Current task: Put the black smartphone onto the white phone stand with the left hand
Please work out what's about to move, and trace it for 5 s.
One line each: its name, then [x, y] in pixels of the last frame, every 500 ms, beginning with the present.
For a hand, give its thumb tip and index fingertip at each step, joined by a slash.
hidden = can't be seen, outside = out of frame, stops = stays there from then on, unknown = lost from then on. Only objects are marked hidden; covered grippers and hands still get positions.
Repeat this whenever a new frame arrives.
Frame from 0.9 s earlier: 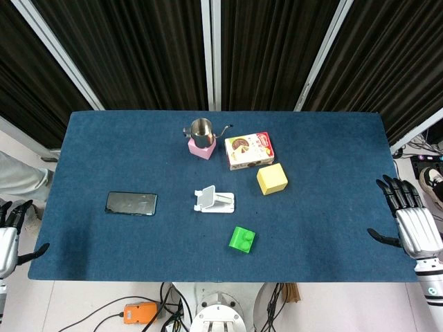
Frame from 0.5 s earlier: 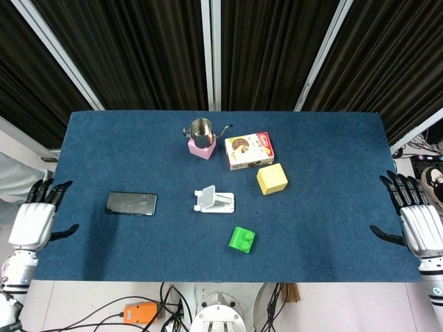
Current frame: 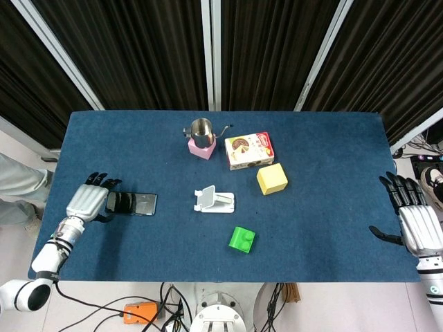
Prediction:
black smartphone: [131, 203] [131, 203] [131, 203] [134, 202] [136, 198] [158, 187] [183, 185] [201, 189] [208, 190] [208, 192] [210, 194]
left robot hand: [113, 217]/[121, 181] [125, 219]/[134, 186] [130, 218]/[139, 187] [137, 215]/[141, 187] [140, 211]/[141, 184] [162, 203]/[161, 174] [189, 198]/[187, 170] [204, 205]/[204, 175] [212, 203]/[212, 176] [212, 205]/[213, 178] [212, 212]/[212, 174]
right robot hand: [369, 227]/[379, 177] [370, 227]/[380, 177] [370, 228]/[381, 178] [370, 228]/[381, 178] [370, 227]/[382, 177] [374, 227]/[387, 177] [377, 230]/[390, 180] [379, 231]/[392, 181] [381, 231]/[396, 182] stops

